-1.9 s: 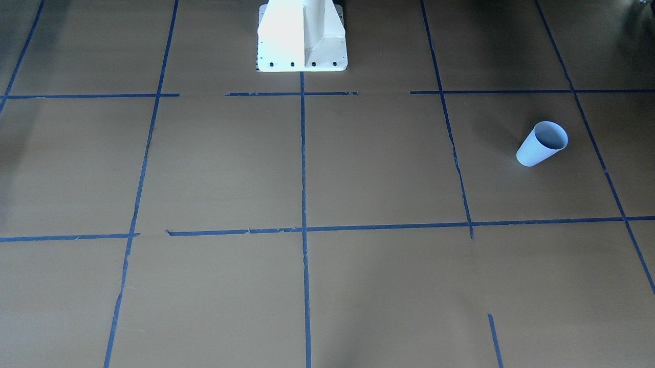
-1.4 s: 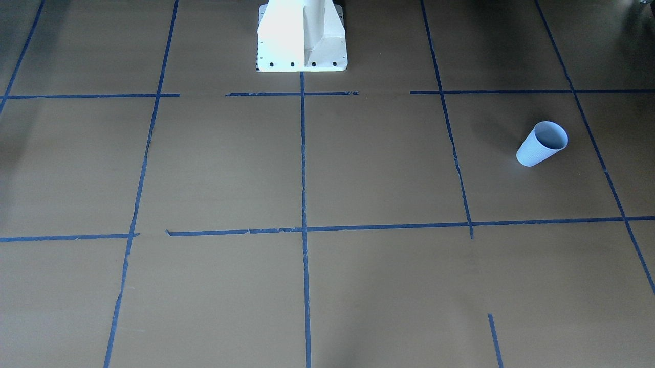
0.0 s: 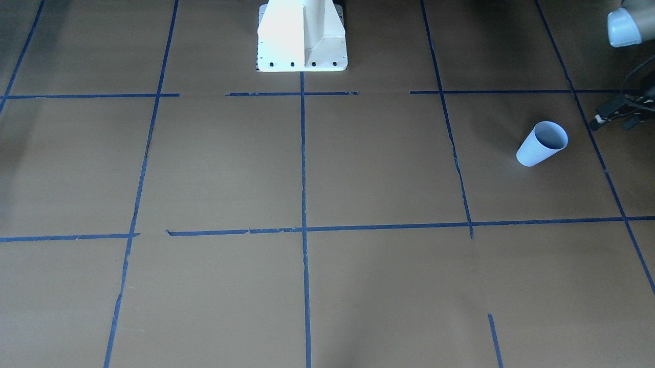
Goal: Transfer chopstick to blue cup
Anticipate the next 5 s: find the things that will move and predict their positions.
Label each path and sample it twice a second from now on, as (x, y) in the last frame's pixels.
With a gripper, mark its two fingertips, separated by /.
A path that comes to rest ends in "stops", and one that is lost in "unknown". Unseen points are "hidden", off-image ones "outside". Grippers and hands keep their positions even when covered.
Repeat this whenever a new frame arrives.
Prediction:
blue cup: (541, 143) (541, 143) (541, 143) (537, 141) (520, 133) (481, 128) (391, 127) (330, 131) (319, 141) (307, 151) (306, 152)
robot's left gripper: (624, 127)/(593, 128) (582, 132)/(552, 133) (573, 134)/(543, 135) (566, 137)/(546, 139) (547, 132)/(545, 132) (501, 124)/(499, 124) (393, 114)/(392, 114) (339, 133)/(338, 133) (322, 144)/(321, 144) (323, 148)/(317, 148) (347, 144)/(312, 147)

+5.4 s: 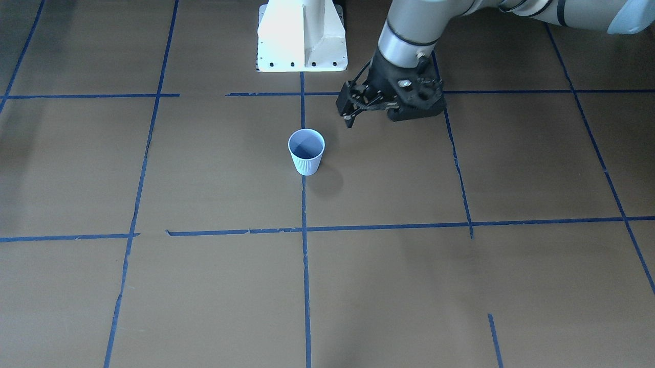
robot's left gripper: (389, 120)/(348, 126) (427, 100)/(385, 105) (457, 94)/(414, 98) (484, 89)/(439, 93) (488, 86)/(443, 90) (487, 85)/(442, 88) (487, 83)/(442, 85) (487, 79)/(441, 81) stops

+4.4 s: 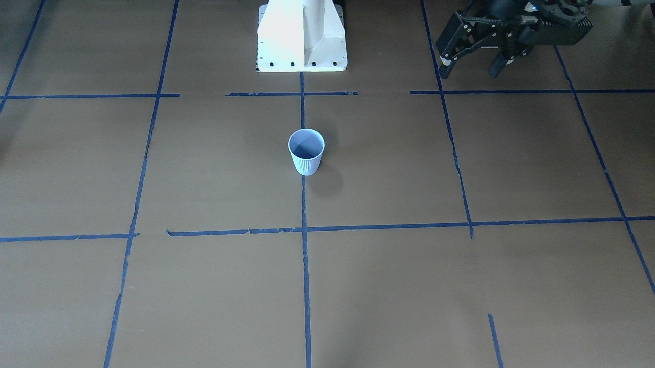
pink chopstick: hidden hidden hidden hidden hidden hidden hidden (236, 106) (268, 112) (306, 119) (315, 125)
robot's left gripper: (487, 76)/(441, 77) (486, 76)/(441, 77) (486, 75)/(440, 76) (484, 74)/(439, 75) (497, 78)/(452, 80) (539, 89)/(493, 91) (577, 99)/(528, 102) (633, 115)/(582, 115) outside/(626, 116) outside/(633, 115) outside/(633, 115)
robot's right gripper: outside outside outside outside outside outside (82, 120)/(77, 119) (216, 81)/(211, 81) (294, 66)/(290, 65) (314, 83)/(310, 83) (319, 93)/(308, 92)

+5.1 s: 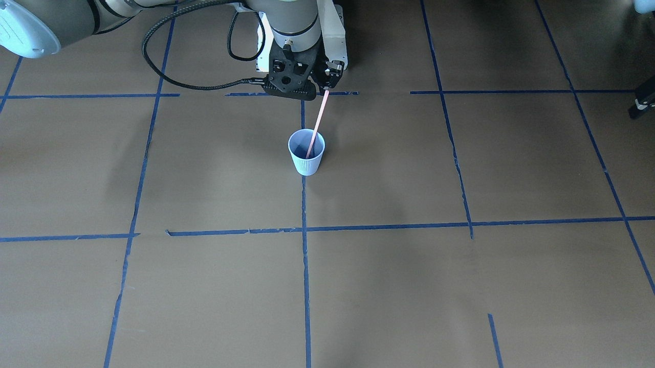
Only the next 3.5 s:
robot's left gripper: outside/(632, 115) outside/(636, 114) outside outside outside outside outside outside
robot's right gripper: (322, 93)/(304, 91) (281, 107)/(239, 104) (133, 141)/(85, 144) outside outside outside outside outside

